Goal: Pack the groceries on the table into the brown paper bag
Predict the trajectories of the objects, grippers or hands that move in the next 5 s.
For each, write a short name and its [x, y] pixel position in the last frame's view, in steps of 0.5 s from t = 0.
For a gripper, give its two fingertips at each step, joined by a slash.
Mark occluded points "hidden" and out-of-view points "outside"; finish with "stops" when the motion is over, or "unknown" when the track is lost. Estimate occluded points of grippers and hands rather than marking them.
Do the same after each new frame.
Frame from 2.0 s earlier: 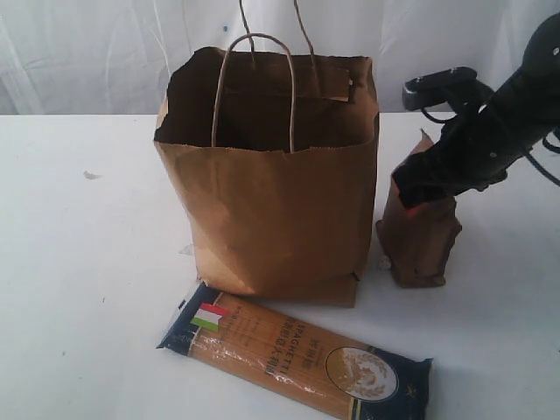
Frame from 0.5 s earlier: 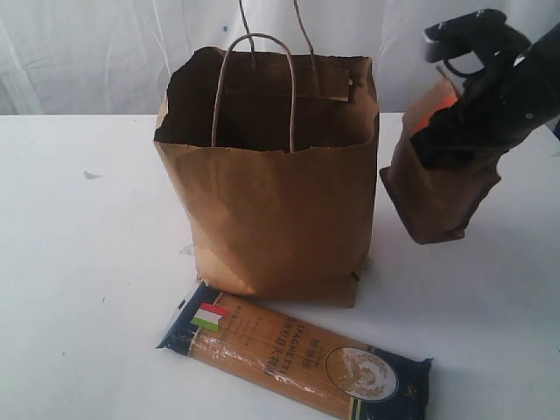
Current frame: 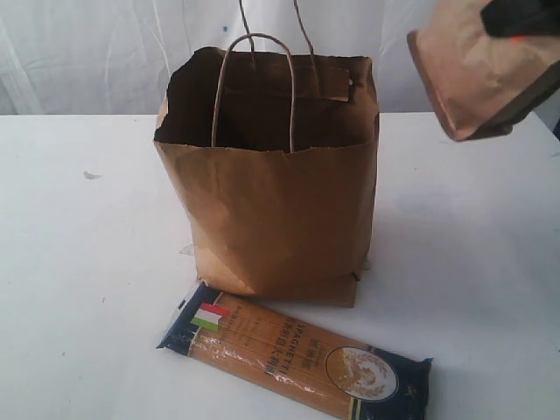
brown pouch with orange label: [486, 57] [346, 18] [344, 77] [342, 98] [338, 100] [333, 99] stops
robot's right gripper: [489, 13]/outside outside [322, 46]/[362, 33] [317, 97]/[353, 83] [305, 113]/[338, 95] [284, 102]/[336, 72] [306, 30]/outside outside [552, 168]/outside [457, 326]/[484, 277] [409, 290]/[435, 258]

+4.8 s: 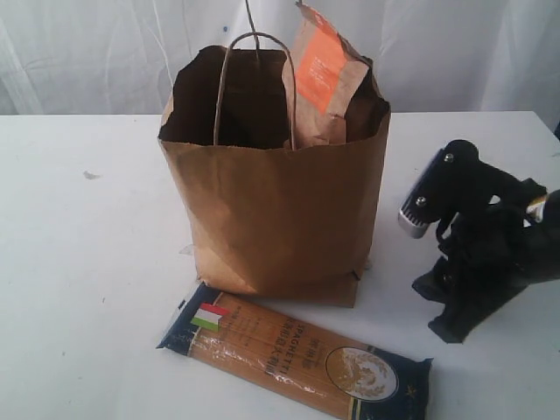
brown pouch with orange label: [331, 98] [328, 96] [326, 94] [322, 92] [315, 90] [308, 87] [300, 86] stops
brown paper bag with handles: [276, 178] [274, 178] [273, 178] [270, 176] [266, 174] [262, 171] [255, 168] stops
robot's right gripper: [419, 291]/[444, 252] [393, 305]/[423, 284] [387, 283]/[420, 268] [375, 265]/[404, 256] [361, 262]/[390, 254] [361, 269]/[389, 262] [362, 263]/[375, 260] [359, 276]/[369, 273] [382, 254]/[392, 250] [347, 291]/[353, 281] [90, 53]/[102, 46]

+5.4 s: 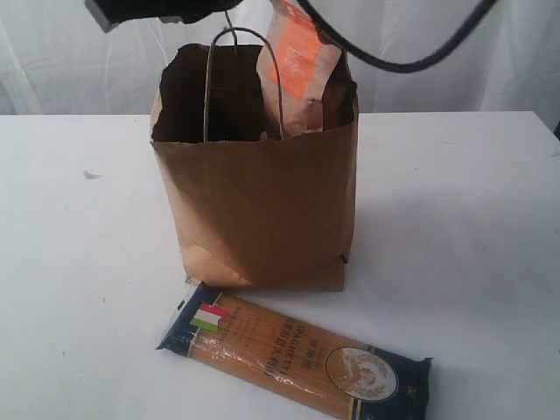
spaghetti packet: [297, 354] [297, 354] [297, 354] [297, 354] [297, 354] [297, 354] [297, 354] [297, 354] [296, 354] [311, 361] [376, 371]
robot's right gripper: [156, 7]/[165, 2] [182, 79]/[190, 74] [166, 39]/[216, 13] outside [151, 385]/[187, 304] outside/[265, 383] outside/[341, 369] [342, 410]/[369, 341] outside/[369, 361] [359, 418]/[377, 382] outside

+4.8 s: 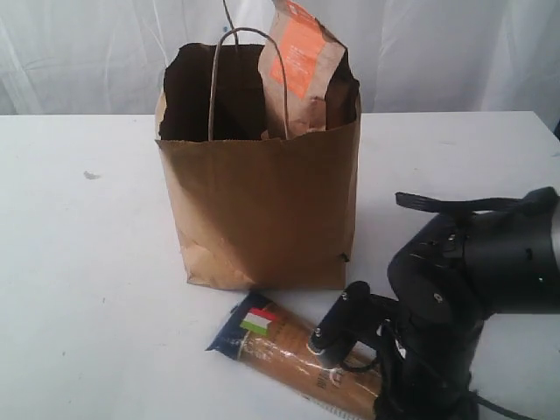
spaghetti packet: [339, 373] [412, 354] [473, 325] [458, 322] [461, 327] [461, 327] [461, 327] [463, 328] [465, 316] [463, 252] [455, 140]
robot's right gripper: outside/[428, 410] outside/[547, 405] [514, 385]/[542, 373] [466, 392]/[527, 377] [410, 282]/[481, 269] [416, 260]/[480, 246] [400, 269]/[454, 249] [394, 278]/[446, 259] [405, 271]/[434, 261] [422, 173]/[447, 165] [453, 60]/[482, 51]

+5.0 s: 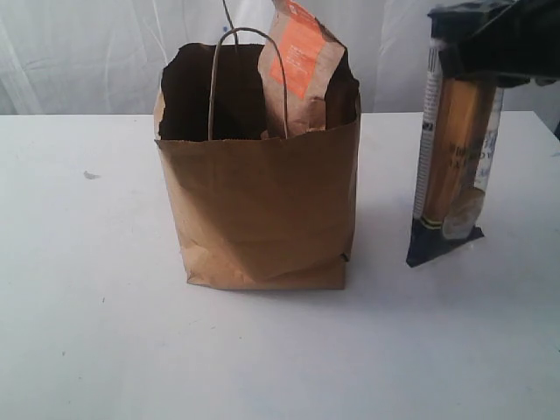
brown pouch with orange label: [306, 85] [306, 85] [306, 85] [306, 85] [306, 85] [313, 85] [317, 85] [315, 87] [313, 89] [312, 91] [312, 99]
spaghetti packet: [455, 140] [417, 40] [361, 1] [243, 1] [213, 4] [224, 29] [215, 50] [209, 74] [222, 101] [229, 119] [238, 139]
robot's right gripper: [453, 60]/[482, 51] outside outside outside outside outside outside outside [191, 24]/[219, 20] [201, 60]/[227, 54] [209, 85]/[234, 78]

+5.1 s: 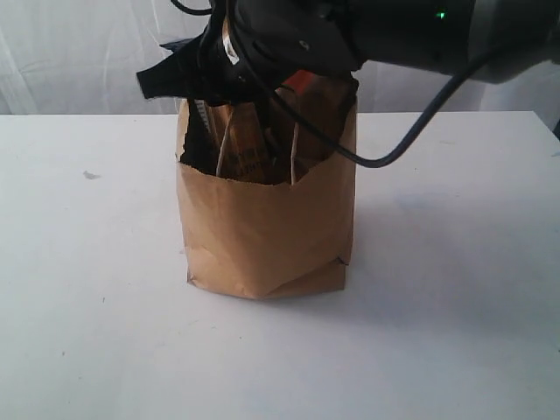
robot's right gripper: [211, 86]/[235, 79] [225, 109]/[282, 93] [229, 83]/[290, 68] outside outside outside [487, 80]/[487, 80] [495, 282]/[496, 282] [541, 328]/[541, 328] outside outside

